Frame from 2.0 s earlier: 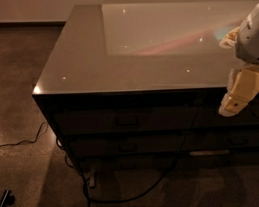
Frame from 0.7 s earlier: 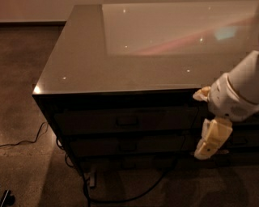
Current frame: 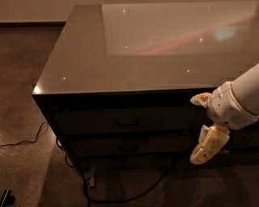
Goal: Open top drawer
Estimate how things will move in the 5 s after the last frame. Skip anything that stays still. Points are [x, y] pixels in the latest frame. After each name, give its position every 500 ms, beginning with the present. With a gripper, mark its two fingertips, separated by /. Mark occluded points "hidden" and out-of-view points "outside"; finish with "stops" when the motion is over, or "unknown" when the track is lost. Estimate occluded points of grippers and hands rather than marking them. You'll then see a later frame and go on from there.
robot gripper: [191, 101]/[193, 161] [187, 106]/[188, 167] [180, 109]/[178, 169] [171, 111]/[166, 169] [162, 112]/[153, 169] [163, 111]/[152, 166] [162, 108]/[149, 159] [159, 101]/[143, 151] [154, 101]/[139, 150] [152, 101]/[138, 149] [148, 100]/[133, 146]

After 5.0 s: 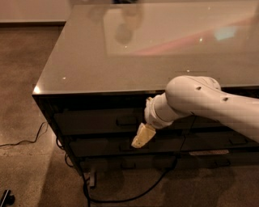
dark gray drawer: [126, 120] [126, 120] [126, 120] [126, 120] [126, 120] [126, 120] [126, 120] [126, 121] [126, 123] [126, 126] [126, 128]
robot gripper: [148, 100]/[133, 146] [144, 102]/[130, 146] [142, 105]/[127, 147] [142, 105]/[127, 147] [142, 106]/[127, 146] [141, 103]/[125, 143] [139, 104]/[125, 144] [135, 114]/[126, 138] [131, 123]/[128, 128] [132, 121]/[130, 130] [133, 121]/[130, 132]

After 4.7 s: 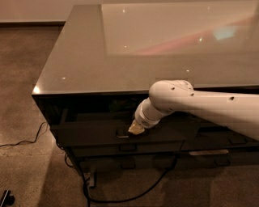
green chip bag: [128, 101] [128, 102] [129, 104] [129, 105] stops
robot gripper: [133, 120]/[130, 131] [133, 121]/[130, 133] [134, 121]/[131, 135] [135, 122]/[131, 137] [136, 125]/[132, 139] [144, 122]/[138, 147] [156, 118]/[147, 168] [155, 118]/[146, 167] [151, 118]/[143, 166] [148, 118]/[140, 166] [144, 120]/[137, 167]

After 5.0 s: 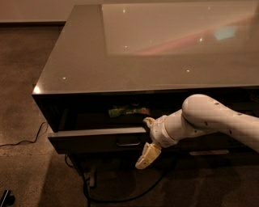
dark gray drawer: [127, 131] [127, 131] [127, 131] [127, 134] [127, 137] [127, 139] [127, 139] [127, 141] stops
green chip bag: [129, 106] [129, 106] [129, 106] [129, 110] [129, 114] [129, 117] [129, 117] [129, 119] stops
robot gripper: [144, 120]/[137, 167] [143, 121]/[135, 164] [142, 121]/[133, 161] [139, 128]/[134, 159] [137, 136]/[134, 157] [136, 141]/[135, 155] [136, 141]/[136, 155] [139, 147]/[138, 156] [142, 148]/[141, 154] [145, 143]/[143, 158] [149, 131]/[143, 170]

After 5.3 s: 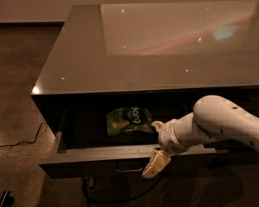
dark gray drawer: [127, 142] [127, 142] [127, 142] [127, 142] [127, 142] [127, 142] [127, 142] [127, 143] [128, 148] [128, 149] [128, 151]
green chip bag: [129, 120] [129, 120] [129, 120] [129, 120] [129, 120] [129, 120] [129, 120] [130, 122] [130, 127] [130, 130] [131, 132]
robot gripper: [152, 124]/[144, 175] [151, 124]/[143, 173] [149, 127]/[142, 166] [144, 133]/[141, 150] [143, 137]/[142, 140] [144, 136]/[144, 139] [145, 138]/[144, 141] [146, 142]/[145, 145] [147, 149]/[147, 152] [148, 152]/[147, 155] [148, 155]/[148, 158]

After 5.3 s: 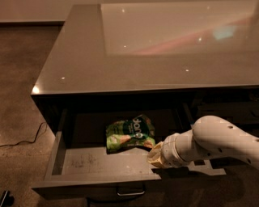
dark gray drawer: [129, 152] [129, 152] [129, 152] [129, 152] [129, 152] [129, 152] [129, 154] [129, 156] [129, 157] stops
green chip bag: [131, 134] [131, 134] [131, 134] [131, 134] [131, 134] [131, 134] [131, 135] [131, 138] [131, 139] [131, 140] [131, 142]
robot gripper: [149, 157]/[148, 161] [143, 149]/[143, 152] [140, 146]/[140, 148] [144, 148]/[144, 151] [148, 151]/[148, 154] [152, 154]/[152, 157] [152, 158]/[152, 161] [151, 162]/[151, 166] stops

